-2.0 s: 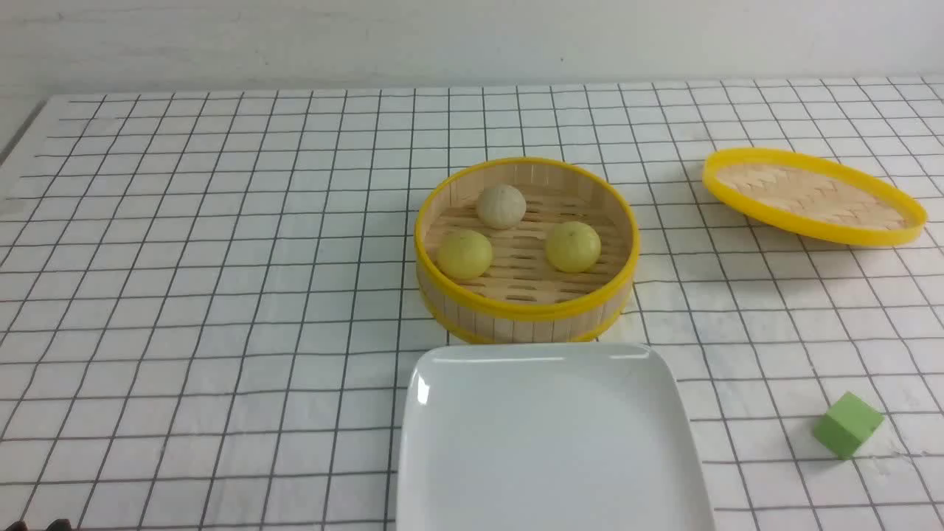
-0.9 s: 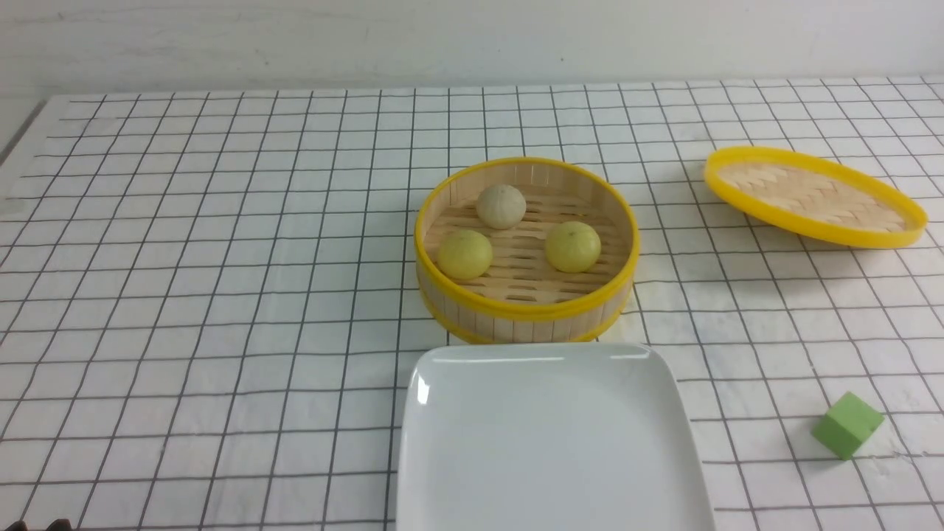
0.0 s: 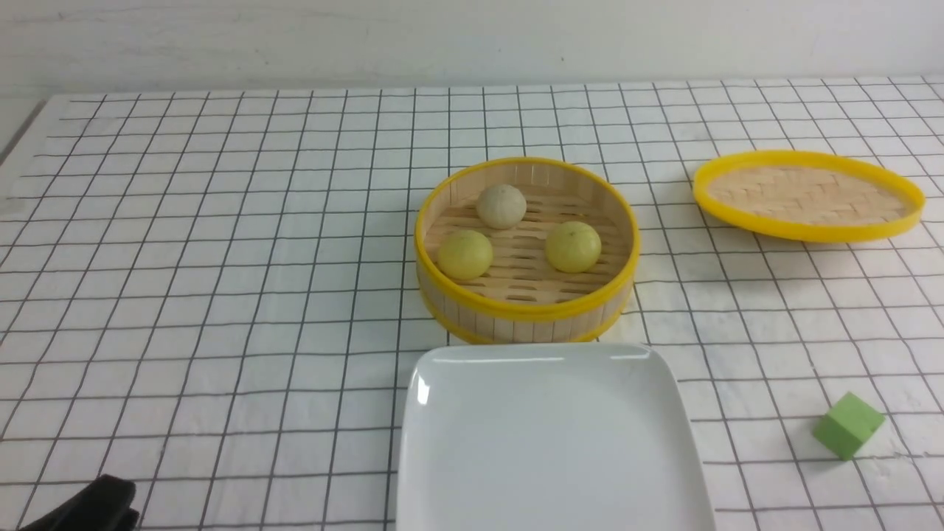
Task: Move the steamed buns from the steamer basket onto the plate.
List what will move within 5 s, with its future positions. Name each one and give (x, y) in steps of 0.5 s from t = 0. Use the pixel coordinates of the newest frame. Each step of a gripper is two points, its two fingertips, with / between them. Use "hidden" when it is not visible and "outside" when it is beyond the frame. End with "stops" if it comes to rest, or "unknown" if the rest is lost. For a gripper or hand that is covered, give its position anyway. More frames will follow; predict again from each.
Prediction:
yellow steamed bun: (572, 246) (572, 246) (572, 246) (572, 247) (586, 299) (608, 383) (619, 412) (627, 412) stops
robot's left gripper: (118, 517)/(115, 492) outside outside outside outside/(182, 528) outside/(182, 517) (124, 528)/(166, 509) (142, 471)/(148, 469) (354, 314)/(355, 313) (466, 224)/(509, 225) (448, 250)/(488, 253)
robot's right gripper: outside outside (678, 370)/(697, 373) (571, 246)/(604, 237) (586, 233)/(589, 232) (632, 330)/(635, 328) (593, 404)/(641, 386) (816, 345)/(822, 343) outside stops

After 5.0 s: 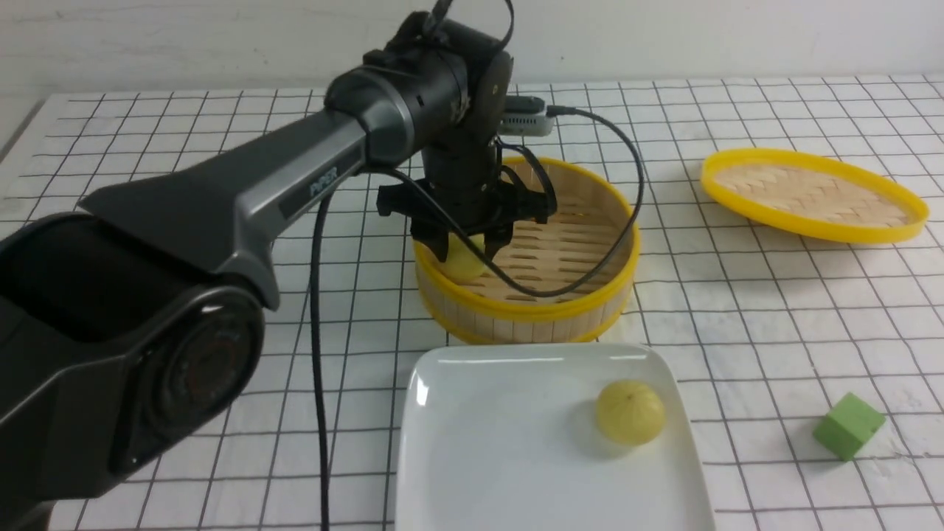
yellow steamed bun: (465, 254) (462, 303) (460, 353) (472, 423) stops
white steamed bun: hidden hidden (500, 205) hidden (500, 205) (500, 205) (486, 246) (467, 347) (527, 460) (526, 490) (534, 482)
robot's left gripper: (448, 250)/(488, 253) (483, 194)/(485, 194) (453, 347)/(460, 348) (462, 353)/(506, 355) (493, 191)/(494, 191) (484, 201)/(518, 197) (465, 112)/(468, 112) (464, 216)/(468, 217) (537, 471)/(543, 475) (551, 430)/(602, 454) (540, 419)/(588, 443)

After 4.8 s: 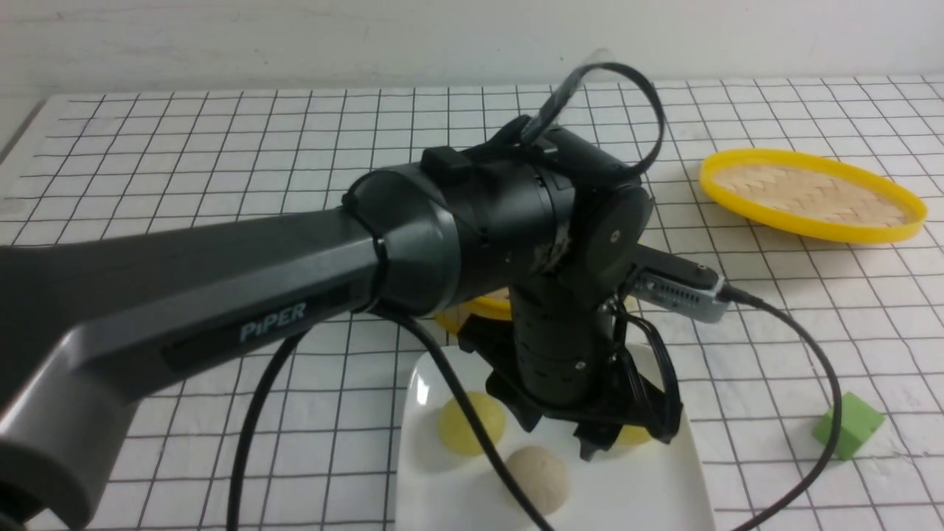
robot's left gripper: (540, 420)/(592, 445) (540, 416)/(579, 436) (538, 426)/(558, 436) (487, 340)/(487, 341) (326, 390)/(326, 390) (385, 420)/(387, 420) (321, 413)/(326, 413) (51, 520)/(57, 519) outside stops

